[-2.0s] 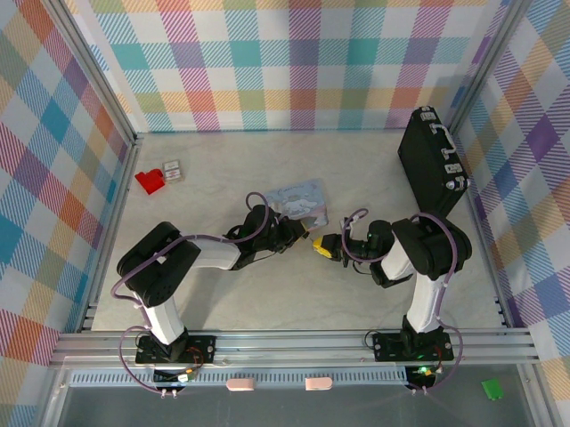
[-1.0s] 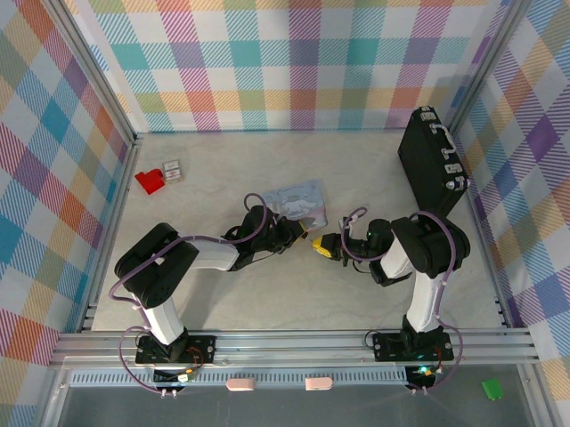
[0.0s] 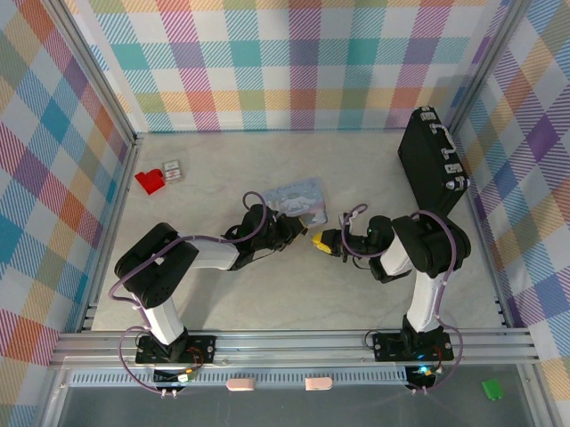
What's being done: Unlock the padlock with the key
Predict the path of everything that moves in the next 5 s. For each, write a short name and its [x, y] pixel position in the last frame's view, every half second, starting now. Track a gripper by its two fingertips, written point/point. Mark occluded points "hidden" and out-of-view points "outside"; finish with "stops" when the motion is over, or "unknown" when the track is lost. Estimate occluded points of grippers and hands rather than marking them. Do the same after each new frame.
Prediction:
small metal padlock: [304, 230] [303, 229] [303, 228] [303, 226] [302, 225] [301, 223] [301, 222] [301, 222] [301, 221] [301, 218] [302, 216]
small silver key: [311, 236] [311, 235] [311, 233] [311, 231] [310, 230] [309, 229] [308, 228] [308, 227] [308, 225] stops
robot's left gripper: [304, 228]/[305, 227] [304, 226]/[305, 225] [304, 226]/[305, 225] [304, 224]/[305, 222] [303, 222]/[304, 220] [303, 221]/[304, 219] [302, 220]/[303, 218] [302, 220]/[303, 218] [302, 219]/[303, 218] [303, 215]/[304, 214] [303, 213]/[304, 212]
robot's right gripper: [314, 238]/[314, 239] [314, 236]/[314, 236] [313, 235]/[313, 235] [313, 232]/[313, 233] [312, 230]/[312, 230] [311, 229]/[311, 229] [310, 228]/[310, 229] [310, 227]/[310, 228] [311, 226]/[311, 226] [311, 222]/[311, 222] [311, 220]/[311, 221]

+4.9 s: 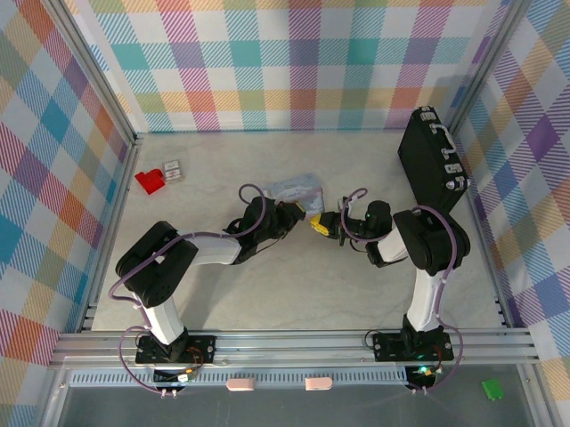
light blue tin box: [293, 198] [296, 202] [299, 206] [301, 209] [302, 211] stops
small silver key: [309, 220] [310, 227] [310, 235] [310, 241] [309, 245] [308, 249] [305, 252] stops
robot's left gripper: [303, 214]/[304, 212] [305, 219]/[306, 218] [306, 228]/[308, 226] [305, 238]/[309, 235] [304, 240]/[309, 236] [302, 242]/[307, 237] stops
robot's right gripper: [311, 220]/[311, 221] [313, 227]/[313, 227] [313, 236]/[313, 236] [312, 243]/[312, 243] [310, 246]/[311, 246] [311, 253]/[311, 253] stops

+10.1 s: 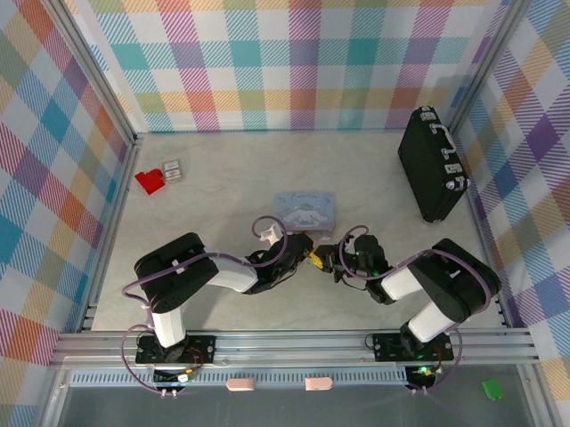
robot's left gripper: [308, 242]/[310, 240] [311, 245]/[313, 243] [314, 249]/[319, 244] [312, 252]/[319, 245] [304, 238]/[315, 233] [275, 238]/[289, 235] [246, 239]/[261, 235] [243, 240]/[258, 237] stops
robot's right gripper: [311, 251]/[311, 252] [313, 252]/[313, 252] [317, 251]/[317, 251] [317, 251]/[317, 252] [321, 249]/[321, 250] [321, 258]/[328, 262] [313, 267]/[321, 270] [314, 268]/[319, 270] [314, 268]/[320, 269] [308, 256]/[316, 257] [309, 258]/[317, 260]

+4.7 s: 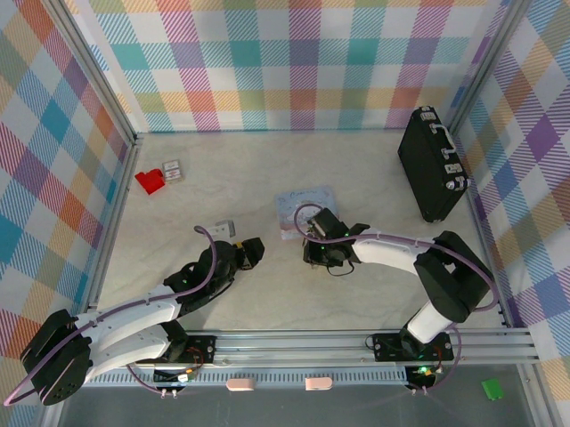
small silver key: [313, 264] hidden hidden hidden hidden hidden hidden hidden [302, 237] hidden hidden
robot's left gripper: [242, 243]/[258, 239] [242, 243]/[258, 239] [242, 243]/[258, 239] [243, 243]/[259, 240] [263, 243]/[276, 240] [289, 243]/[298, 249] [295, 240]/[302, 250] [301, 241]/[303, 244] [302, 244]/[302, 244] [294, 240]/[294, 240] [296, 244]/[296, 244]
robot's right gripper: [308, 257]/[316, 258] [310, 259]/[317, 260] [311, 262]/[316, 263] [313, 265]/[313, 265] [311, 247]/[311, 247] [309, 220]/[309, 220] [302, 226]/[302, 226] [301, 228]/[301, 228] [303, 227]/[303, 227] [306, 229]/[316, 232] [309, 230]/[316, 239]

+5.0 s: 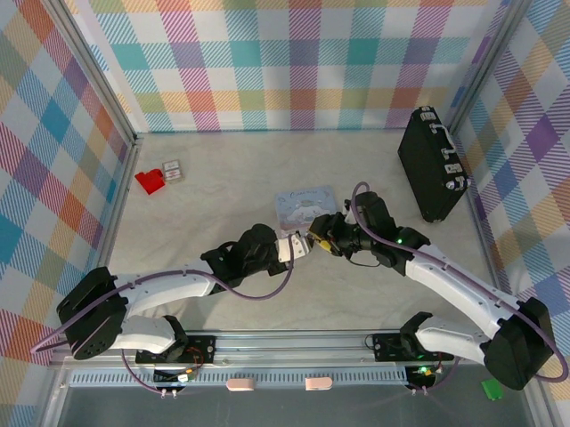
robot's left gripper: [296, 245]/[296, 245] [300, 245]/[300, 245] [300, 246]/[300, 247] [303, 245]/[303, 246] [301, 236]/[304, 243] [285, 222]/[293, 226] [298, 220]/[303, 221] [300, 218]/[301, 218] [299, 219]/[299, 219] [289, 219]/[289, 219] [299, 228]/[299, 228]
robot's right gripper: [309, 230]/[316, 239] [308, 235]/[313, 243] [309, 243]/[314, 249] [305, 244]/[308, 247] [315, 240]/[315, 241] [314, 235]/[314, 235] [306, 225]/[306, 225] [304, 223]/[304, 223] [303, 225]/[305, 225] [307, 227]/[311, 227] [301, 229]/[304, 227]

